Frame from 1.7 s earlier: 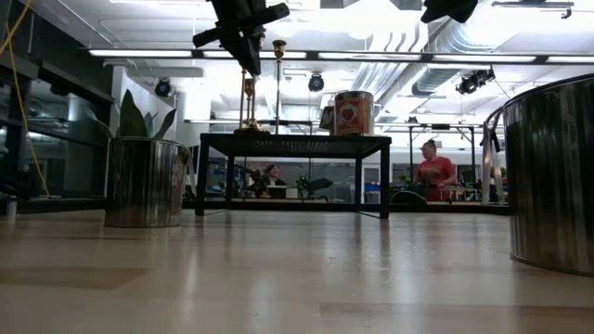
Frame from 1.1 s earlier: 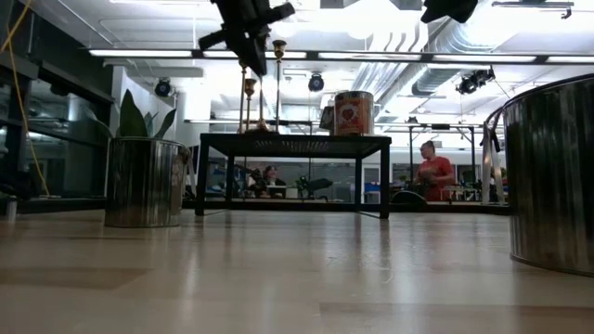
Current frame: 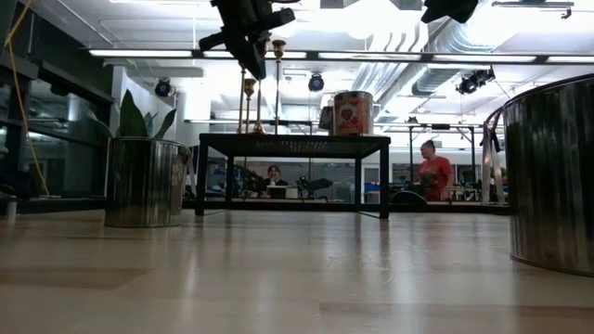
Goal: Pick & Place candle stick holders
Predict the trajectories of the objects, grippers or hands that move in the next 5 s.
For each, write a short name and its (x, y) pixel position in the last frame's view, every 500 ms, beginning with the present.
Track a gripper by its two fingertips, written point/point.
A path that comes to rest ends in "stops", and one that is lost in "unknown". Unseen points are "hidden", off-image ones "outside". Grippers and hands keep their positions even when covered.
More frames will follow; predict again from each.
robot's left gripper: (257, 85)/(258, 85) (248, 83)/(249, 83) (249, 83)/(250, 83) (246, 85)/(252, 83) (238, 87)/(251, 84) (219, 73)/(233, 69) (205, 60)/(217, 55) (199, 50)/(208, 44) (191, 37)/(200, 29) (157, 19)/(162, 5) (129, 67)/(132, 44)
robot's right gripper: (425, 9)/(422, 21) (425, 9)/(422, 21) (425, 9)/(422, 22) (425, 9)/(422, 22) (425, 9)/(423, 22) (431, 12)/(428, 25) (431, 12)/(428, 25) (434, 7)/(430, 22) outside/(440, 26) outside/(437, 30) (467, 31)/(448, 54)

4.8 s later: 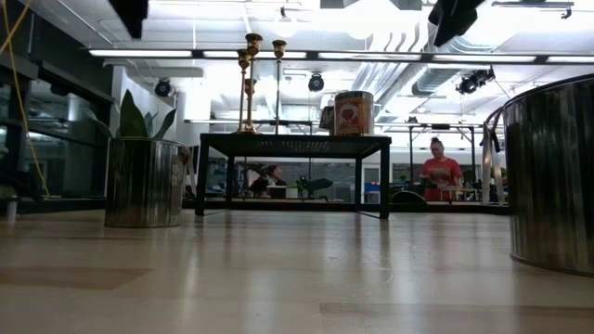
robot's left gripper: (139, 38)/(143, 19) (129, 101)/(140, 75) (138, 133)/(162, 119) (143, 138)/(168, 124) (148, 139)/(173, 127) (147, 138)/(177, 126) (140, 139)/(176, 127) (111, 160)/(142, 164) (125, 173)/(153, 177) (131, 175)/(152, 176) (126, 174)/(145, 172)
robot's right gripper: (453, 21)/(436, 45) (489, 68)/(468, 87) (491, 81)/(473, 96) (485, 76)/(468, 93) (484, 76)/(469, 93) (484, 76)/(469, 93) (482, 75)/(466, 92) stops

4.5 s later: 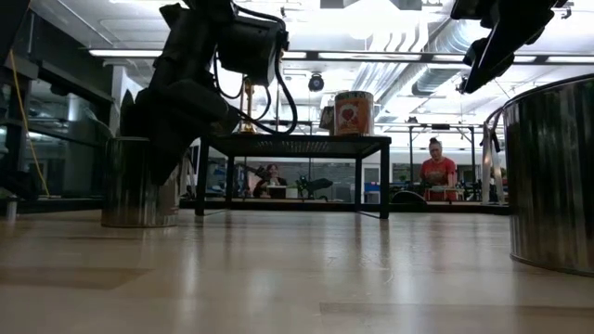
shiny steel cup with handle: (143, 182) (143, 182) (144, 182) (142, 182) (144, 182) (149, 182) (155, 182) (162, 182) (171, 180) (173, 179) (176, 177)
robot's left gripper: (131, 175)/(152, 176) (126, 174)/(145, 172) (134, 170)/(148, 170) (138, 158)/(148, 164) (129, 176)/(142, 182) (129, 179)/(142, 180) (134, 180)/(147, 179) (143, 181)/(159, 178) (152, 178)/(170, 174) stops

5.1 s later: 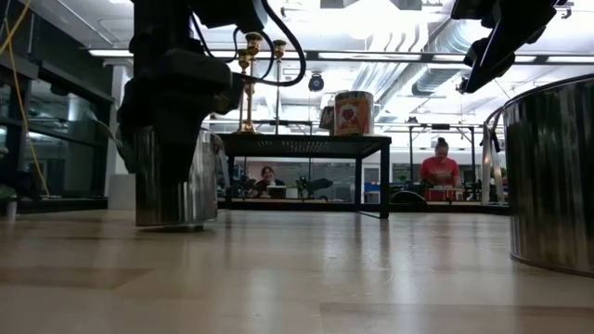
shiny steel cup with handle: (177, 176) (185, 172) (219, 142) (253, 112) (281, 88) (284, 87) (287, 86) (293, 83) (307, 76) (318, 71) (323, 78)
robot's left gripper: (155, 178)/(175, 171) (162, 175)/(184, 165) (204, 143)/(231, 123) (247, 114)/(274, 86) (259, 105)/(285, 76) (259, 104)/(286, 75) (261, 104)/(287, 74) (276, 98)/(302, 64) (297, 88)/(325, 50) (293, 90)/(320, 52) (289, 92)/(319, 47)
robot's right gripper: (482, 71)/(469, 91) (482, 71)/(468, 91) (481, 70)/(467, 90) (452, 43)/(438, 68) (405, 39)/(386, 62) (346, 46)/(332, 76) (309, 76)/(300, 104) (298, 76)/(286, 107) (303, 70)/(286, 104) (305, 77)/(289, 107) (309, 82)/(299, 110)

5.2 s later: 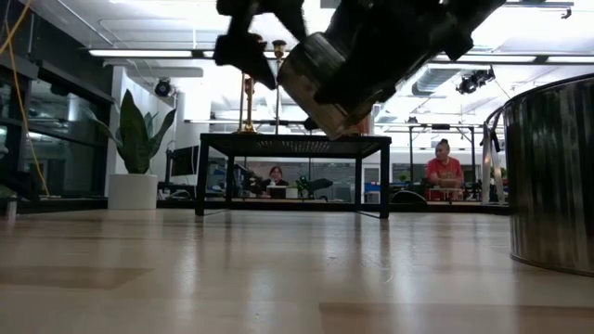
shiny steel cup with handle: (326, 86) (318, 78) (313, 69) (308, 85) (306, 93) (308, 96) (307, 99) (296, 99) (287, 101) (289, 103) (292, 106)
robot's left gripper: (271, 87)/(296, 42) (222, 73)/(242, 44) (215, 70)/(235, 48) stops
robot's right gripper: (317, 98)/(307, 122) (298, 95)/(299, 112) (282, 84)/(300, 92) (272, 96)/(295, 103) (273, 104)/(296, 110) (275, 107)/(297, 113) (276, 109)/(298, 115) (271, 106)/(292, 114) (257, 109)/(282, 116) (263, 119)/(287, 124) (262, 120)/(285, 124)

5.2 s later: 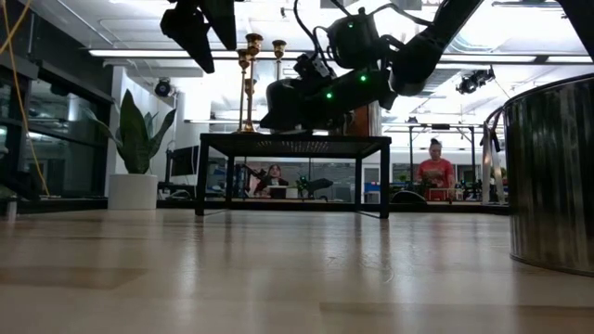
shiny steel cup with handle: (292, 107) (293, 107) (294, 108) (294, 109) (294, 109) (294, 109) (294, 109) (294, 109) (297, 109) (305, 109) (313, 110)
steel cup with orange label: (360, 117) (360, 117) (360, 117) (360, 117) (360, 117) (360, 117) (360, 117) (360, 117) (362, 117) (367, 118) (372, 119)
robot's left gripper: (211, 71)/(230, 49) (211, 71)/(230, 49) (212, 71)/(232, 48) (211, 71)/(232, 48) (213, 70)/(234, 48) (220, 70)/(242, 47) (238, 60)/(259, 39) (224, 59)/(241, 26) (215, 55)/(225, 12) (211, 50)/(221, 6) (211, 50)/(221, 6)
robot's right gripper: (262, 122)/(286, 124) (262, 116)/(287, 118) (267, 98)/(292, 101) (268, 84)/(293, 89) (277, 68)/(301, 74) (306, 32)/(323, 46) (320, 43)/(325, 55) (314, 71)/(315, 72) (282, 96)/(282, 96) (283, 101)/(283, 101) (299, 109)/(299, 109)

